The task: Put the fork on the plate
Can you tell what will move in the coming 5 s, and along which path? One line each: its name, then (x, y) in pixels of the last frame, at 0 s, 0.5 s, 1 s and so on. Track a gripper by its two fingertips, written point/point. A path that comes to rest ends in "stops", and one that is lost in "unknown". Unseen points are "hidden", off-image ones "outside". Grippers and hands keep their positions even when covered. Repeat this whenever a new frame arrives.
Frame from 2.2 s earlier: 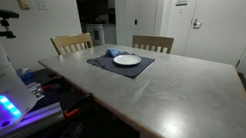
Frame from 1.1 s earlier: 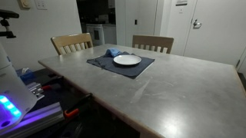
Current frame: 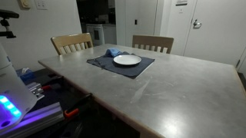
gripper: outside outside outside outside outside (141, 3)/(123, 5) (132, 11)/(115, 11) (131, 11)/(114, 12) (120, 15)/(104, 17) (111, 25)/(97, 28) (108, 29)/(95, 33)

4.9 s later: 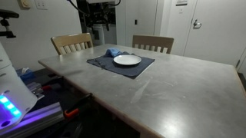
gripper: (108, 30)/(95, 33) (106, 33)/(93, 36) (102, 43)/(91, 46) (101, 51)/(91, 53) (100, 59)/(90, 61) (99, 62)/(89, 64) (99, 62)/(88, 64) (100, 63)/(88, 65) (104, 63)/(91, 65) (107, 62)/(95, 63) (108, 61)/(96, 62)

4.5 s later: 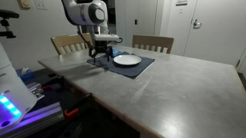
metal fork: (102, 65) (102, 65) (102, 65) (102, 65) (102, 65) (101, 65) (101, 65) (101, 64) (103, 60) (112, 57) (118, 52)
gripper: (108, 61)/(95, 63) (108, 61)/(96, 62) (106, 62)/(95, 63) (104, 64)/(93, 65) (104, 64)/(97, 65) (103, 64)/(99, 65) (102, 65)/(100, 65) (101, 65)/(100, 65) (104, 60)/(103, 61) (112, 57)/(111, 58) (119, 53)/(117, 53)

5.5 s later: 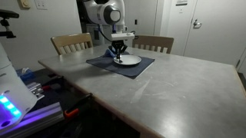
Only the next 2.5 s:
gripper: (119, 58)/(118, 59) (121, 59)/(120, 59) (121, 58)/(120, 59) (121, 58)/(120, 59) (124, 57)/(118, 59) (127, 44)/(117, 47)

